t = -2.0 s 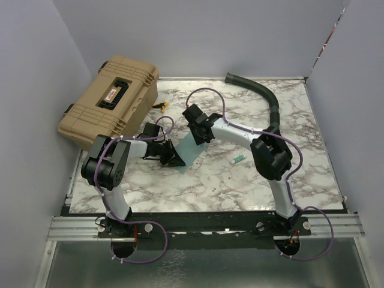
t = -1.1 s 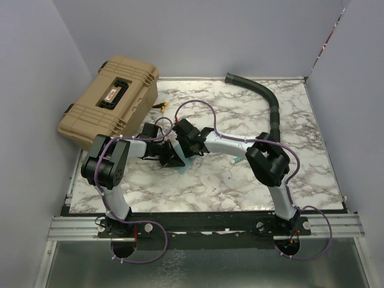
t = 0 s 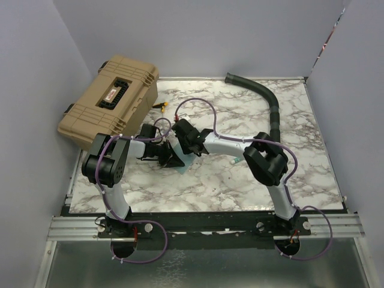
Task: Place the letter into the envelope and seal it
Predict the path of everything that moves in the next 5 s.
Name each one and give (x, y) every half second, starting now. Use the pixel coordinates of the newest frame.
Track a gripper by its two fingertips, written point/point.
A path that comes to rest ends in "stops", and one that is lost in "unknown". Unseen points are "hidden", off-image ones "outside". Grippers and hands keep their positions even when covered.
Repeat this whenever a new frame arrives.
green and white glue stick: (238, 160) (238, 160) (238, 160) (238, 160) (238, 160) (234, 153) (223, 136) (216, 131) stops
robot's left gripper: (184, 165)/(184, 165) (184, 165)/(184, 165) (183, 157)/(187, 153) (177, 134)/(190, 128) (173, 132)/(187, 126) (173, 133)/(187, 127) (207, 132)/(217, 129) (222, 128)/(224, 128) (221, 139)/(221, 140) (219, 141)/(220, 141) (220, 131)/(221, 132)
robot's right gripper: (187, 148)/(189, 147) (194, 143)/(196, 142) (212, 126)/(215, 126) (242, 144)/(251, 147) (242, 155)/(248, 160) (242, 154)/(242, 155) (224, 120)/(225, 120) (217, 120)/(218, 120) (216, 125)/(221, 125) (214, 124)/(220, 125) (213, 122)/(215, 122)

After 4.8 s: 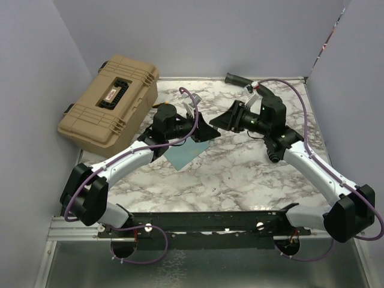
green and white glue stick: (215, 130) (217, 133) (213, 130) (208, 122) (208, 126) (208, 129) (207, 128) (206, 123) (206, 125) (207, 132) (209, 127)
robot's left gripper: (220, 133)/(220, 134) (221, 135)/(222, 136) (218, 138)/(219, 138) (213, 122)/(214, 122) (211, 124)/(211, 124) (214, 128)/(214, 128) (213, 133)/(214, 134) (211, 117)/(212, 118) (212, 120)/(212, 121) (213, 134)/(213, 136) (214, 124)/(215, 125)
robot's right gripper: (211, 121)/(215, 122) (215, 126)/(216, 126) (211, 128)/(211, 128) (210, 105)/(217, 106) (201, 115)/(205, 115) (205, 118)/(205, 118) (204, 126)/(203, 121) (201, 107)/(209, 104) (203, 111)/(203, 111) (203, 126)/(203, 125) (199, 112)/(205, 108)

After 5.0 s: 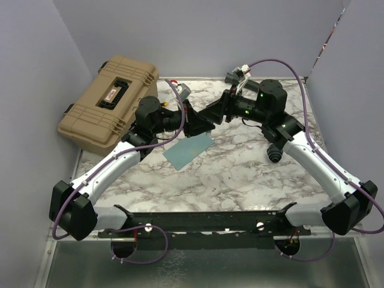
green and white glue stick: (209, 127) (208, 124) (208, 133) (201, 126) (198, 125) (198, 131) (199, 137) (200, 145) (197, 145) (194, 143) (191, 142)
robot's left gripper: (214, 124)/(215, 125) (213, 121)/(214, 122) (213, 134)/(213, 135) (212, 127)/(212, 128) (200, 120)/(200, 119) (198, 124)/(200, 122) (195, 137)/(201, 134) (195, 145)/(198, 143) (196, 148)/(199, 147) (197, 148)/(198, 148) (189, 142)/(190, 142)
robot's right gripper: (199, 112)/(205, 107) (204, 112)/(205, 111) (203, 124)/(203, 124) (209, 120)/(218, 113) (196, 136)/(207, 129) (198, 129)/(198, 129) (200, 140)/(200, 139) (202, 149)/(203, 148) (200, 150)/(200, 149) (199, 157)/(202, 145) (217, 140)/(232, 135)

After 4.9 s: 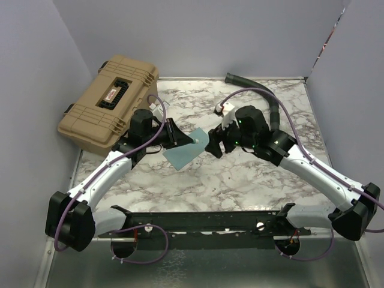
green and white glue stick: (192, 141) (189, 144) (187, 145) (187, 145) (187, 145) (189, 140) (199, 121) (202, 122) stops
robot's left gripper: (191, 141)/(193, 140) (187, 146)/(188, 145) (187, 145)/(188, 145) (187, 145)/(189, 144) (187, 145)/(189, 144) (189, 140)/(190, 140) (198, 122)/(199, 121) (200, 122)/(201, 122) (201, 124)/(202, 123) stops
robot's right gripper: (207, 147)/(219, 136) (248, 146)/(263, 149) (247, 147)/(257, 149) (249, 143)/(255, 145) (250, 145)/(252, 145) (244, 130)/(245, 131) (218, 124)/(219, 124) (214, 122)/(214, 123) (214, 120)/(214, 120) (213, 120)/(213, 120) (211, 122)/(211, 122)

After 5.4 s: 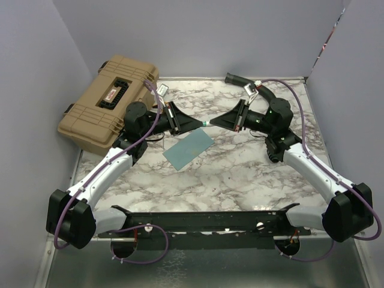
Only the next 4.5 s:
green and white glue stick: (203, 124) (204, 122) (205, 120) (204, 117) (204, 127) (218, 147) (239, 162) (244, 166) (248, 169) (248, 169)
robot's left gripper: (202, 124)/(203, 123) (203, 120)/(204, 120) (205, 122)/(205, 122) (205, 119)/(205, 119) (201, 127)/(207, 127) (180, 147)/(196, 148) (177, 148)/(194, 150) (177, 139)/(195, 141) (170, 137)/(189, 137) (120, 133)/(144, 128)
robot's right gripper: (211, 122)/(211, 122) (211, 119)/(211, 120) (210, 120)/(210, 120) (207, 115)/(207, 115) (206, 121)/(207, 122) (224, 148)/(225, 149) (240, 153)/(246, 157) (243, 152)/(253, 157) (258, 148)/(270, 154) (289, 134)/(311, 147)

